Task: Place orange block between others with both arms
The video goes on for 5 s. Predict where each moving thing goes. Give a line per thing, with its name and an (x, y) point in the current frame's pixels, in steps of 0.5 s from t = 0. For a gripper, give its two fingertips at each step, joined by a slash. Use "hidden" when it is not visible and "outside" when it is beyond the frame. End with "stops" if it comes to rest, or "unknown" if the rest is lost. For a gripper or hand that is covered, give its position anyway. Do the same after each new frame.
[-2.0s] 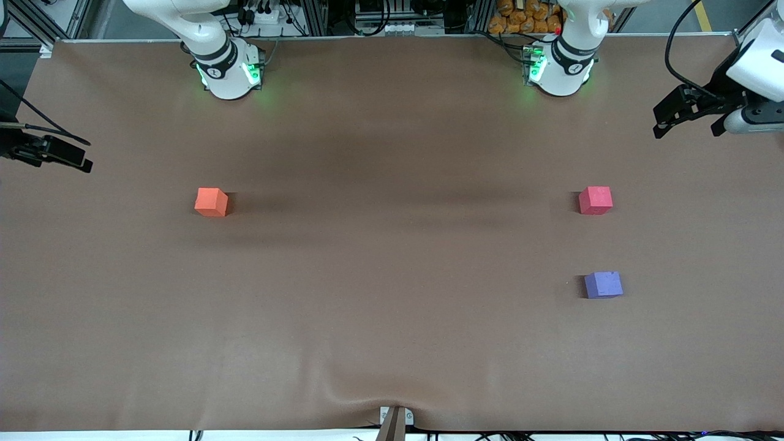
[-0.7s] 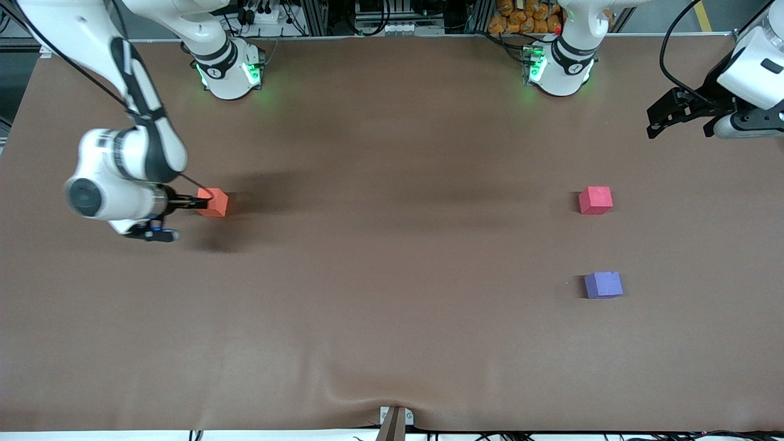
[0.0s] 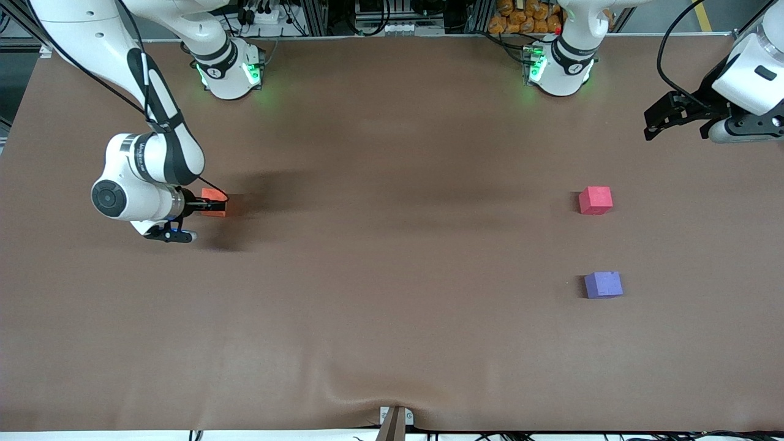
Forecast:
orange block: (211, 202) (211, 202) (211, 202) (211, 202) (211, 202) (212, 204) (214, 238) (278, 255) (347, 247) (382, 236) (387, 232)
robot's left gripper: (649, 135)/(703, 132) (648, 135)/(702, 132) (644, 135)/(697, 132) (642, 135)/(695, 132) (640, 135)/(693, 132) (637, 135)/(690, 133) (637, 135)/(690, 133) (637, 135)/(690, 133) (635, 135)/(687, 133) (594, 150)/(644, 151) (477, 185)/(518, 185)
robot's right gripper: (191, 203)/(221, 206) (191, 201)/(221, 203) (191, 199)/(221, 202) (190, 198)/(220, 201) (191, 201)/(221, 201) (200, 201)/(218, 200) (197, 233)/(214, 230) (272, 254)/(289, 251) (339, 243)/(356, 242) (381, 223)/(398, 224) (374, 225)/(406, 227)

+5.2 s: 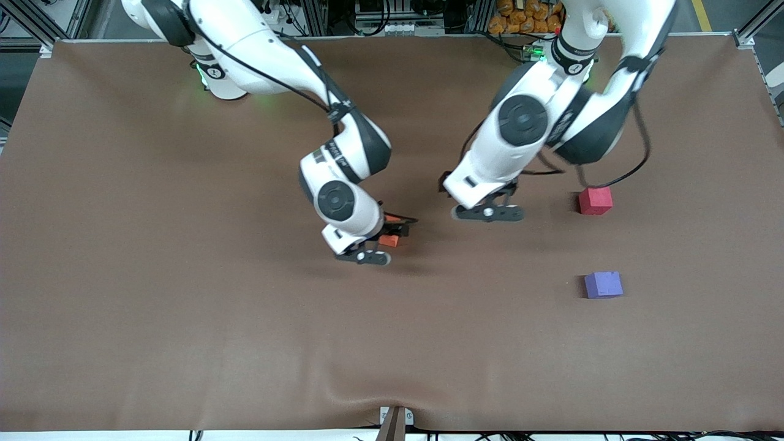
orange block: (387, 230) (387, 230) (387, 231) (393, 235) (420, 247) (447, 260) (496, 265) (575, 247) (597, 243) stops
robot's left gripper: (455, 189)/(494, 190) (426, 207)/(462, 211) (386, 212)/(420, 218) (376, 214)/(408, 219) (378, 219)/(408, 224) (388, 226)/(406, 229) (493, 259)/(514, 260) (580, 233)/(600, 234) (597, 235)/(616, 234) (605, 231)/(623, 230) (604, 231)/(622, 231)
robot's right gripper: (368, 230)/(400, 233) (299, 258)/(334, 262) (191, 240)/(226, 240) (73, 200)/(112, 198) (52, 162)/(97, 163) (32, 143)/(82, 145) (12, 141)/(65, 144) stops

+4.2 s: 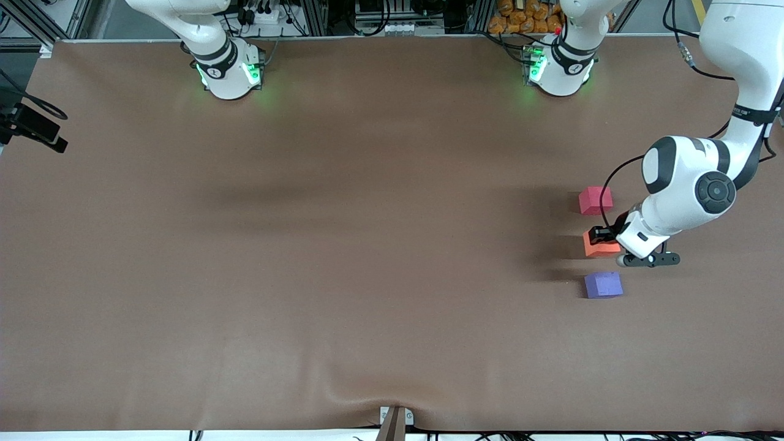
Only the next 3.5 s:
robot's left gripper: (599, 234)/(618, 233) (607, 231)/(625, 230) (602, 231)/(620, 231) (599, 231)/(619, 230) (609, 234)/(649, 235) (653, 219)/(706, 218) (659, 177)/(719, 176) (660, 154)/(717, 151)

